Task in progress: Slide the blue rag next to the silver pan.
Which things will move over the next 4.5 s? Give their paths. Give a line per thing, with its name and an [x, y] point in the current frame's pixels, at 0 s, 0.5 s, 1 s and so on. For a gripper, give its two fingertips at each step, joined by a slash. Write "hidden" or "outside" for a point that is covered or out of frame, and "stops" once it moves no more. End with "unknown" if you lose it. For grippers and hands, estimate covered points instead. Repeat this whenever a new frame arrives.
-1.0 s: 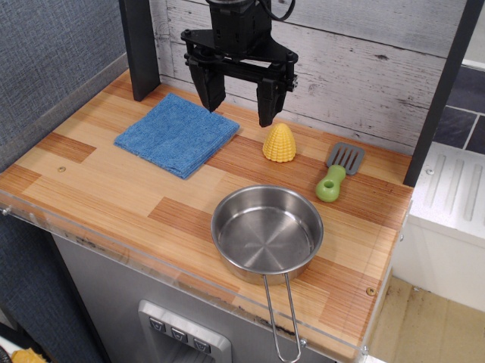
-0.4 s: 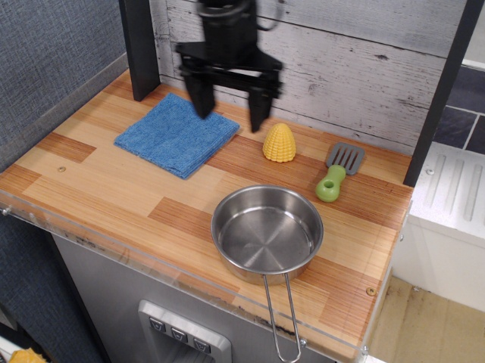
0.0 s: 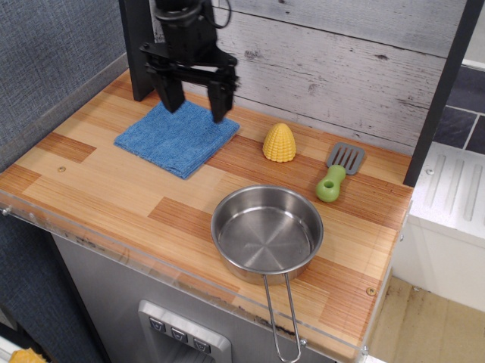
blue rag: [177, 135] [177, 135] [177, 135] [177, 135] [177, 135] [177, 135] [164, 162] [147, 197] [136, 220] [150, 223]
black robot gripper: [174, 111]/[217, 123] [169, 114]/[208, 126] [164, 116]/[199, 130] [159, 119]/[191, 134] [159, 125]/[189, 140] [159, 128]/[189, 145] [142, 157]/[175, 176] [120, 194]/[156, 213] [106, 219]/[142, 239] [126, 182]/[165, 199]

